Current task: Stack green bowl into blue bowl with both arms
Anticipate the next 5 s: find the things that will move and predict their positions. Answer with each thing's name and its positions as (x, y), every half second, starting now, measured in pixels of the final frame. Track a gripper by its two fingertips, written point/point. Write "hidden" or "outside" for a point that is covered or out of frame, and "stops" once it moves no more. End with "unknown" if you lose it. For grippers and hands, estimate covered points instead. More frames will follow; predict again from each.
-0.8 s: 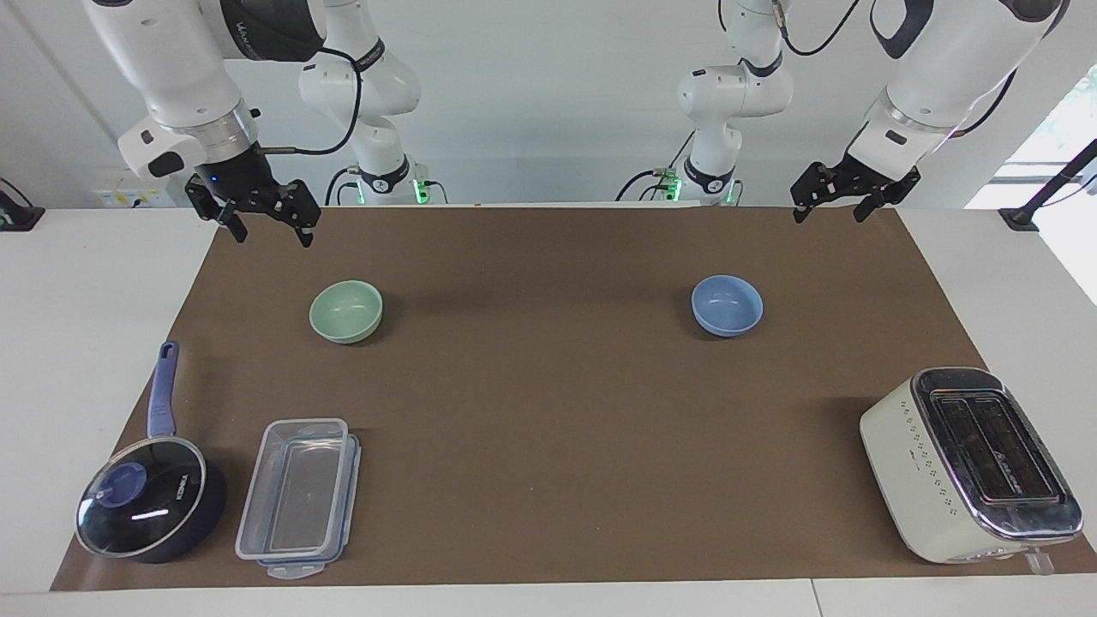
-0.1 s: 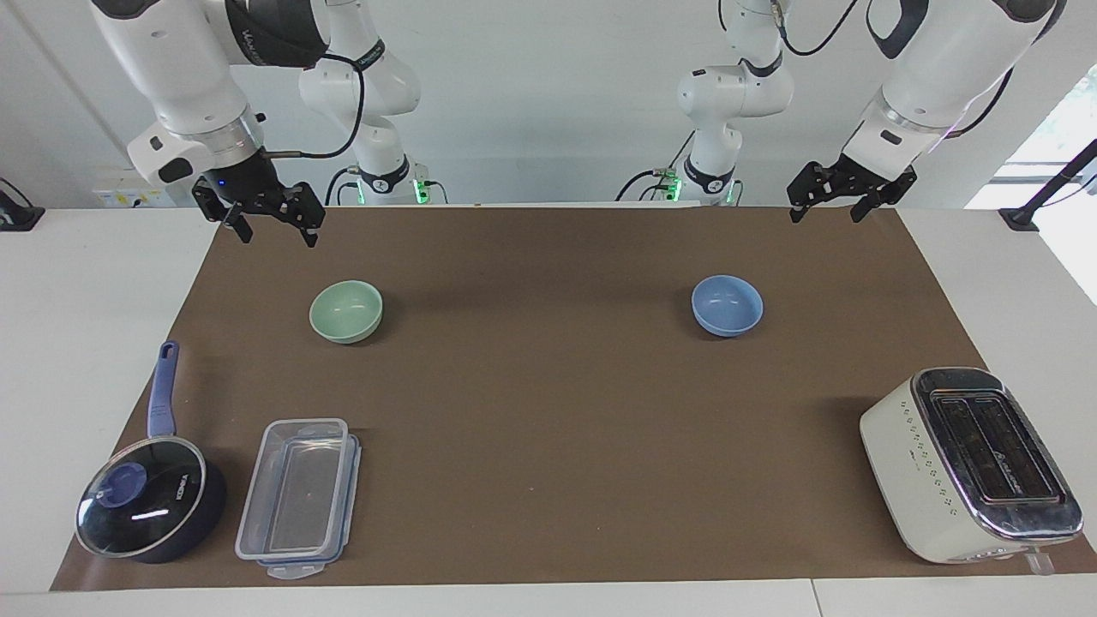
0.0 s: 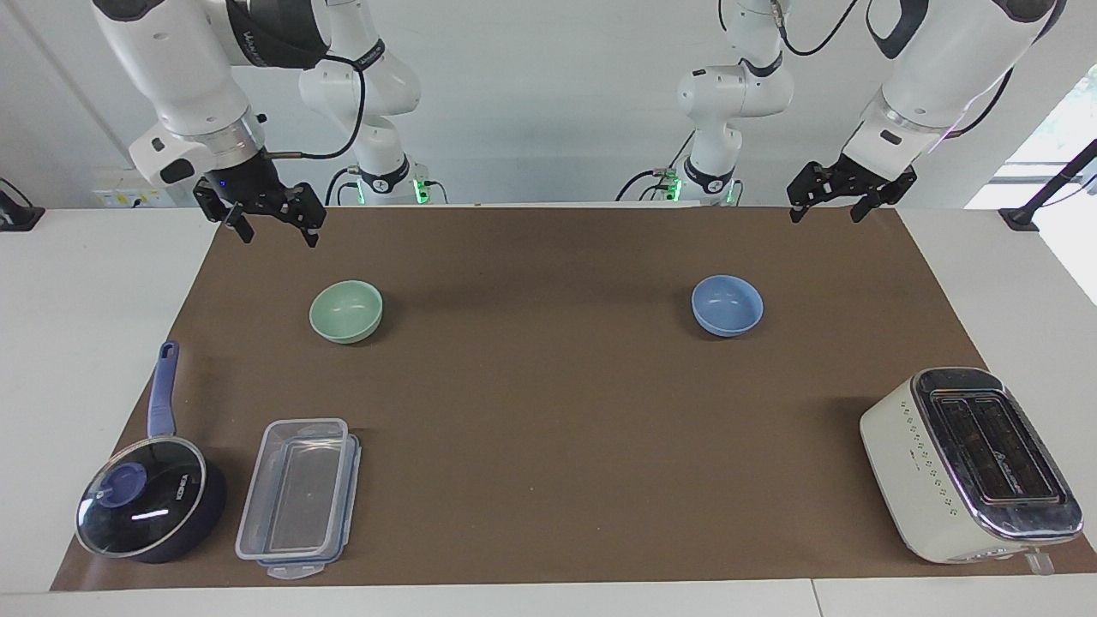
green bowl: (346, 312) (346, 312) (346, 312) (346, 312) (346, 312) (346, 312) (350, 307) (345, 288) (384, 286) (505, 294) (545, 303)
blue bowl: (727, 305) (727, 305) (727, 305) (727, 305) (722, 307) (681, 300) (552, 297) (554, 307) stops
robot's left gripper: (798, 218)/(855, 216) (775, 258)/(827, 256) (739, 298)/(782, 298) (738, 301)/(770, 301) (748, 306)/(757, 306) (708, 301)/(710, 301) (583, 299)/(585, 299) (581, 309)/(586, 309) (596, 295)/(639, 295) (651, 280)/(699, 278) (804, 239)/(859, 237)
robot's right gripper: (254, 239)/(314, 244) (267, 260)/(322, 261) (285, 282)/(334, 281) (278, 303)/(324, 302) (289, 311)/(330, 310) (313, 312)/(321, 312) (315, 308)/(318, 308) (311, 288)/(314, 288) (389, 284)/(391, 284) (471, 290)/(473, 290) (511, 302)/(513, 302)

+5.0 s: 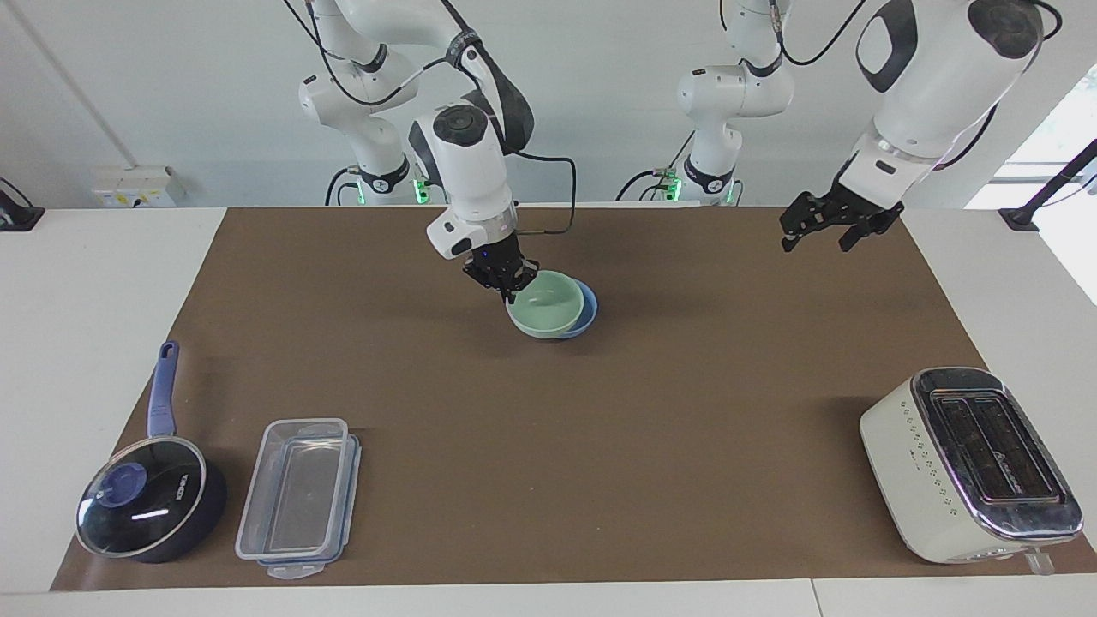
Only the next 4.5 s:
robot's left gripper: (804, 239)/(859, 237) (809, 214)/(865, 211) (807, 228)/(863, 226) (808, 235)/(863, 233) (800, 224)/(856, 222) stops
robot's right gripper: (511, 302)/(513, 302) (522, 299)/(524, 299) (519, 299)/(521, 299) (529, 299)/(531, 299) (521, 298)/(538, 299) (479, 290)/(526, 292) (327, 276)/(379, 281) (276, 237)/(333, 246) (262, 245)/(319, 253) (257, 241)/(313, 249)

